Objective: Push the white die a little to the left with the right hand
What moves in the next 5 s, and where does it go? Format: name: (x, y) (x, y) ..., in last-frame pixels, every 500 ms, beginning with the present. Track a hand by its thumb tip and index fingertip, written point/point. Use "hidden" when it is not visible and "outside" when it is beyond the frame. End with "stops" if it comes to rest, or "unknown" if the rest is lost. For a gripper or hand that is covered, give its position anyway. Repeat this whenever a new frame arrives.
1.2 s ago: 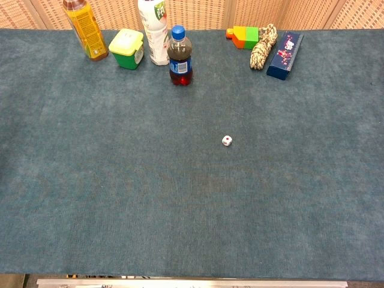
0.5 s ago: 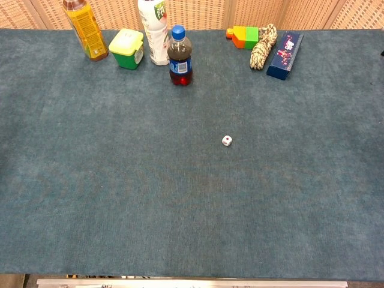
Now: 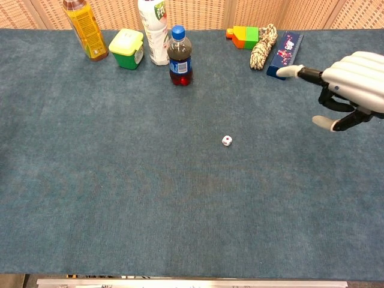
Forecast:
white die: (227, 140) (227, 140) (227, 140) (227, 140) (223, 139) (217, 136) (218, 137) (214, 135) (208, 133) stops
robot hand: (314, 119)/(278, 73) (284, 144)/(244, 112) (276, 160)/(238, 132) (271, 168)/(234, 143) (262, 164)/(227, 139) (253, 158)/(219, 132) (255, 160)/(220, 134) (252, 160)/(218, 136) (248, 147)/(216, 119) (294, 111)/(268, 69) outside

